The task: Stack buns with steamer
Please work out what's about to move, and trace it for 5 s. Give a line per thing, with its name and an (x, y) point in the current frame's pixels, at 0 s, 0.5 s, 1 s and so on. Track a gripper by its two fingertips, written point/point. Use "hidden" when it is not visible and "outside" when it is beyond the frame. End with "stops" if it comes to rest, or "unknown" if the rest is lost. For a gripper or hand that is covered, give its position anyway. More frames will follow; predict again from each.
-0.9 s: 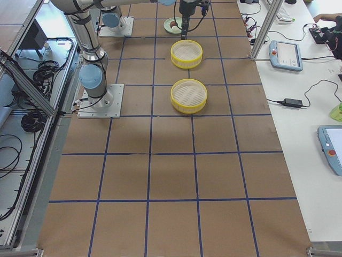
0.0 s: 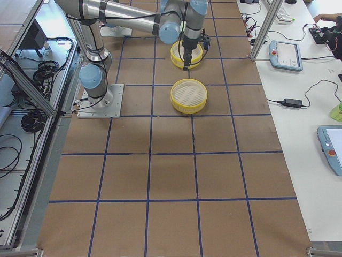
yellow steamer basket: (189, 96) (189, 96) (189, 97) (189, 97) (190, 94) (193, 83) (196, 72) (194, 66) (192, 60) (191, 54) (191, 50)
right gripper: (186, 70)/(186, 67) (192, 99)/(192, 95) (194, 111)/(194, 108) (193, 112)/(193, 109) (193, 109)/(193, 106) (194, 97)/(194, 95) (195, 85)/(195, 84) (194, 79)/(194, 77) (193, 73)/(193, 71) (192, 67)/(192, 65) (191, 62)/(191, 60)
left gripper: outside (177, 3)/(177, 1) (178, 10)/(178, 8) (179, 22)/(179, 20) (180, 30)/(180, 27) (182, 24)/(182, 22) (183, 19)/(183, 17) (185, 21)/(185, 19) (187, 23)/(187, 21) (188, 24)/(188, 22) outside

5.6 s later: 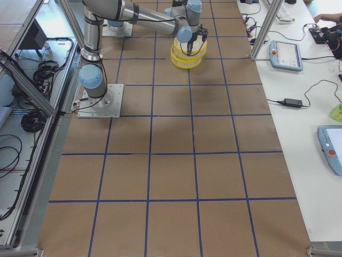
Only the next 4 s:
right gripper: (189, 56)/(189, 55) (188, 57)/(188, 55) (187, 58)/(187, 56) (186, 58)/(186, 55) (185, 48)/(185, 46) (184, 42)/(184, 40) stops

